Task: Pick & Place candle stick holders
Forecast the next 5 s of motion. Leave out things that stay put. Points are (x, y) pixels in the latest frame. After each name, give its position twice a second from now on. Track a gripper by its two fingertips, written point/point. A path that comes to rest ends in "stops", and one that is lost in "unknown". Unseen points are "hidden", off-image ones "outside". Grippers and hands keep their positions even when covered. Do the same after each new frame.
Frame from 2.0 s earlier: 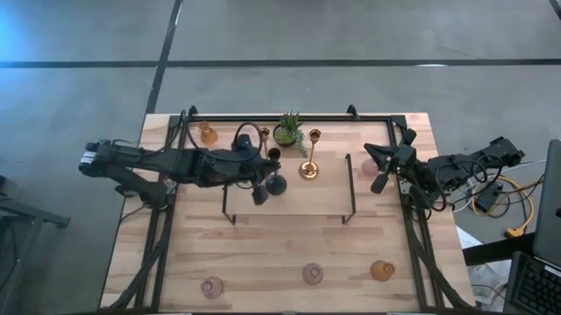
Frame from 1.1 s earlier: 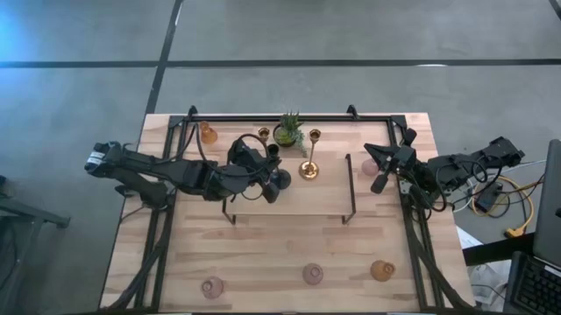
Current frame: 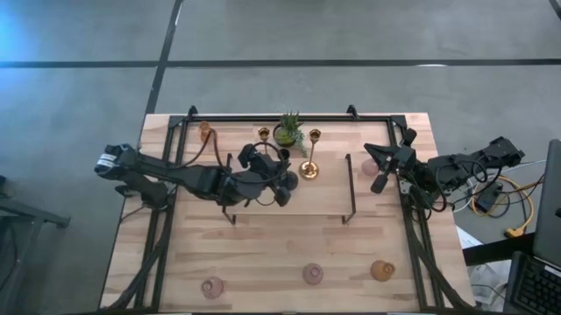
robot's left gripper: (288, 161)/(289, 162) (288, 160)/(289, 161) (288, 159)/(289, 161) (290, 158)/(292, 161) (289, 157)/(295, 166) (286, 164)/(292, 173) (270, 176)/(274, 185) (270, 189)/(270, 190) (275, 185)/(275, 185) stops

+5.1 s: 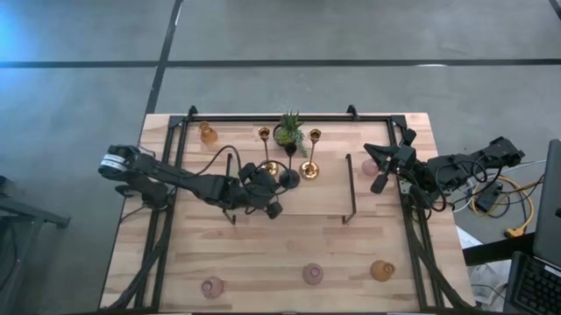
robot's left gripper: (280, 184)/(280, 184) (273, 187)/(273, 187) (252, 173)/(252, 173) (233, 158)/(233, 159) (226, 156)/(226, 156) stops
robot's right gripper: (364, 146)/(364, 146) (364, 146)/(364, 146) (355, 163)/(355, 163) (337, 170)/(337, 170) (319, 179)/(319, 179) (314, 168)/(316, 166) (311, 161)/(316, 154) (309, 156)/(312, 151) stops

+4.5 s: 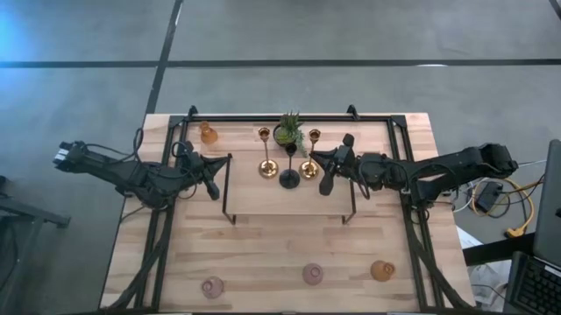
robot's right gripper: (310, 153)/(310, 153) (311, 153)/(311, 153) (312, 154)/(312, 153) (311, 156)/(314, 151) (314, 158)/(320, 149) (336, 163)/(340, 154) (374, 160)/(378, 156) (384, 167)/(388, 163) (384, 160)/(387, 157) (380, 157)/(383, 155) (380, 155)/(383, 153)

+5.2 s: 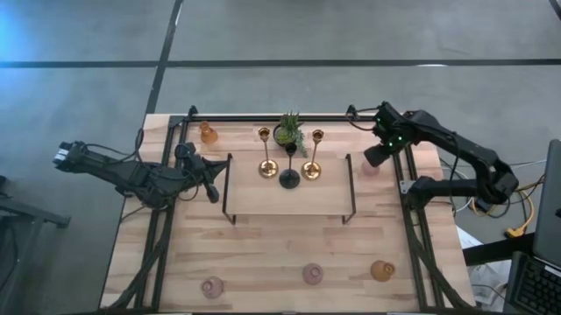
pink glass candle holder: (372, 165) (377, 158) (382, 151) (387, 144) (382, 145) (371, 185) (356, 211) (349, 204) (330, 231) (320, 242) (304, 237)
robot's left gripper: (228, 162)/(228, 162) (228, 162)/(228, 162) (228, 162)/(228, 162) (228, 162)/(228, 162) (228, 162)/(228, 162) (228, 162)/(228, 162) (228, 162)/(228, 162) (227, 162)/(228, 163) (238, 197)/(238, 197) (242, 218)/(242, 221) (253, 229)/(253, 235)
robot's right gripper: (378, 156)/(382, 154) (379, 162)/(382, 160) (380, 161)/(381, 160) (393, 140)/(393, 139) (393, 136)/(394, 136) (383, 184)/(383, 184) (364, 212)/(364, 211) (354, 200)/(354, 199) (337, 226)/(337, 226) (332, 240)/(332, 239) (316, 233)/(316, 232)

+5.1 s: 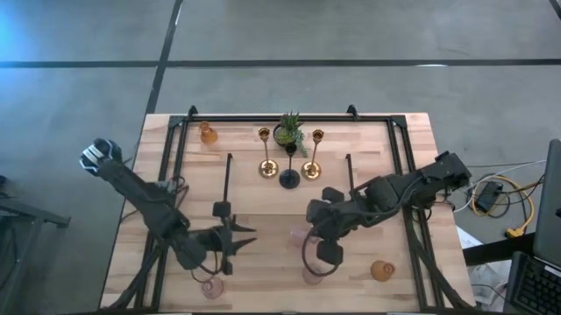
pink glass candle holder: (301, 236) (295, 232) (295, 231) (295, 233) (295, 234) (295, 234) (295, 234) (291, 231) (282, 223) (263, 204) (251, 184)
robot's left gripper: (256, 230)/(257, 238) (271, 237)/(272, 251) (278, 234)/(279, 248) (286, 233)/(286, 247) (294, 228)/(294, 242) (298, 229)/(297, 243) (298, 231)/(297, 240) (299, 231)/(298, 240) (293, 220)/(294, 229) (267, 194)/(270, 202) (255, 171)/(258, 179)
robot's right gripper: (312, 232)/(312, 232) (305, 230)/(305, 229) (304, 229)/(304, 229) (300, 230)/(300, 230) (296, 234)/(296, 233) (296, 234)/(296, 233) (296, 234)/(296, 233) (296, 236)/(296, 231) (322, 227)/(323, 216) (350, 201)/(354, 193) (370, 180)/(374, 175)

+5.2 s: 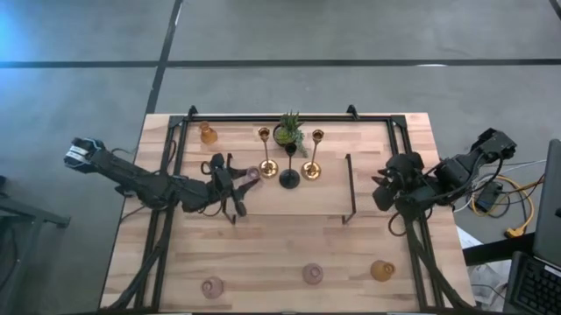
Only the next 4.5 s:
robot's left gripper: (256, 170)/(259, 177) (247, 169)/(251, 175) (240, 169)/(244, 175) (241, 170)/(245, 176) (241, 169)/(245, 175) (241, 167)/(245, 174) (241, 167)/(246, 175) (241, 165)/(247, 176) (243, 166)/(249, 179) (238, 163)/(246, 175)

